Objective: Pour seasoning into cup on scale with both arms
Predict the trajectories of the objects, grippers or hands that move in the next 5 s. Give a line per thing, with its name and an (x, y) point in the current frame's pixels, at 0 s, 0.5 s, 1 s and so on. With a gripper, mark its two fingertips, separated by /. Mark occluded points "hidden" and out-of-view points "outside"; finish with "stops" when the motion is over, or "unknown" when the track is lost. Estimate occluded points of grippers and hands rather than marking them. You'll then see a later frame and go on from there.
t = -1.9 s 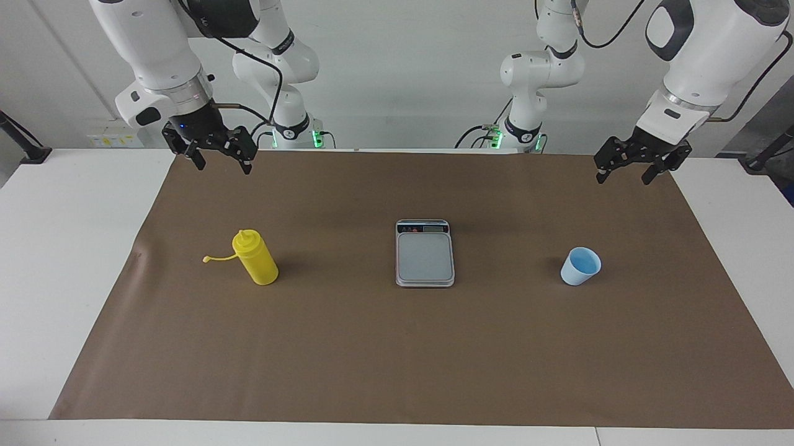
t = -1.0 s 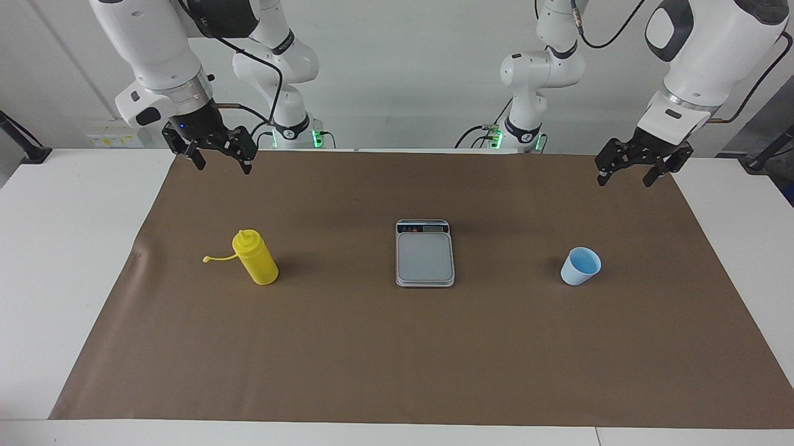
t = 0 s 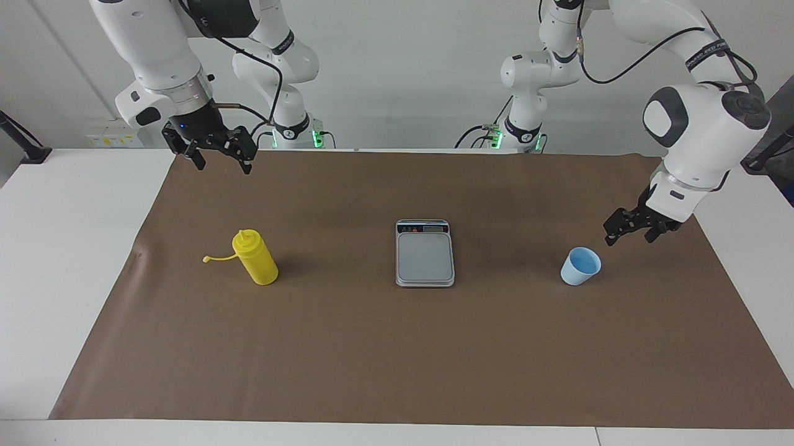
blue plastic cup: (579, 266) (579, 266) (579, 266) (579, 266) (586, 268) (594, 268) (532, 262) (460, 244) (433, 251) stops
robot's left gripper: (613, 242)/(650, 239) (601, 263)/(634, 256) (589, 267)/(618, 258) (589, 270)/(609, 263) (595, 268)/(596, 267) (610, 267)/(611, 267) (545, 263)/(547, 263) (474, 246)/(476, 246) (445, 255)/(447, 255) stops

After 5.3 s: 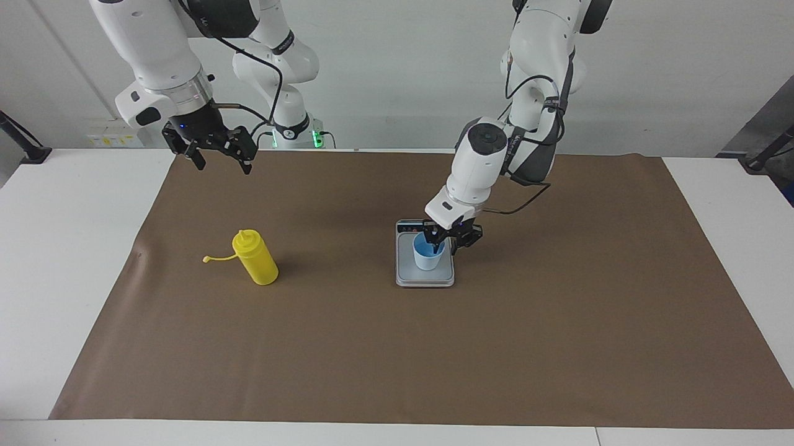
robot's left gripper: (436, 252)/(451, 253) (474, 238)/(510, 237) (536, 212)/(575, 213) (573, 178)/(614, 180) (584, 171)/(626, 172) (588, 171)/(630, 172) (600, 168)/(642, 169) stops
robot's right gripper: (204, 166)/(247, 170) (204, 166)/(247, 170) (204, 166)/(247, 170) (204, 166)/(247, 170) (186, 166)/(227, 172) (187, 172)/(203, 192) (188, 198)/(191, 223) (208, 215)/(207, 243) (229, 228)/(225, 258) (242, 235)/(238, 265) (245, 240)/(239, 270)

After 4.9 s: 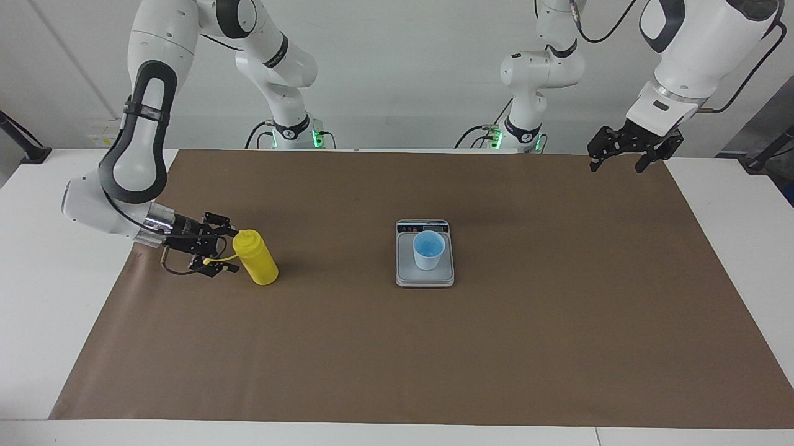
yellow squeeze bottle: (256, 258) (256, 258) (256, 258) (256, 258) (260, 257) (289, 246) (309, 249) (343, 251) (370, 257) (385, 269) (381, 281)
robot's right gripper: (244, 239)/(239, 269) (247, 242)/(240, 273) (258, 244)/(252, 274) (263, 248)/(260, 270) (267, 251)/(264, 267) (296, 238)/(295, 256) (315, 243)/(311, 261) (346, 246)/(343, 263) (376, 252)/(374, 266) (389, 267)/(390, 280) (381, 279)/(388, 290)

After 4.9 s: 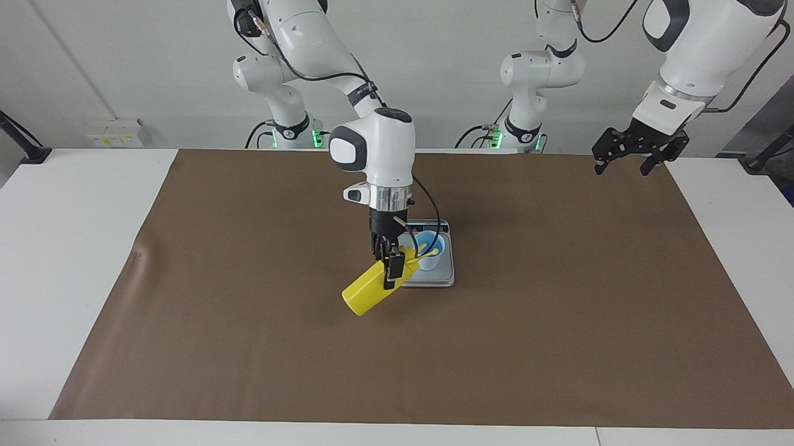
yellow squeeze bottle: (381, 281) (383, 281) (381, 280) (390, 274) (393, 273) (392, 273) (393, 262) (386, 253) (353, 251) (294, 258) (268, 255)
robot's right gripper: (382, 278)/(389, 289) (382, 278)/(393, 288) (381, 280)/(395, 286) (387, 273)/(404, 278) (391, 272)/(409, 275) (391, 272)/(408, 276) (393, 260)/(404, 266) (392, 248)/(394, 258) (359, 249)/(355, 263) (304, 253)/(297, 270) (279, 251)/(271, 267)

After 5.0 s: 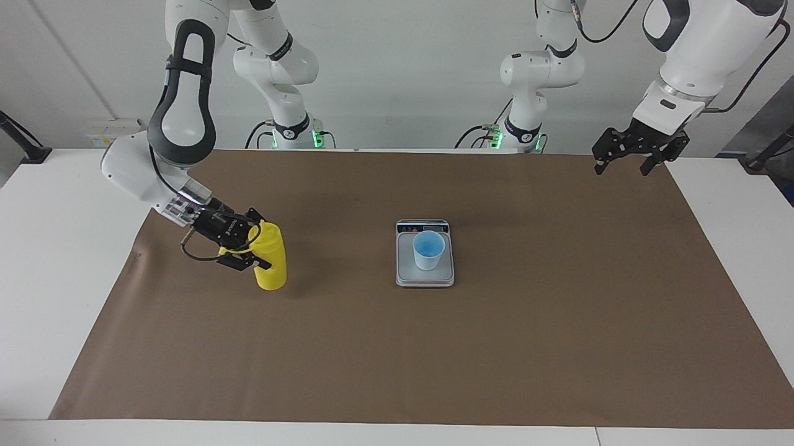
robot's right gripper: (279, 250)/(271, 267) (276, 250)/(267, 267) (277, 251)/(267, 267) (274, 244)/(257, 273) (267, 241)/(253, 270) (238, 242)/(223, 269) (218, 224)/(205, 251) (235, 198)/(230, 224) (248, 193)/(262, 212) (231, 187)/(264, 199) (199, 182)/(242, 184)

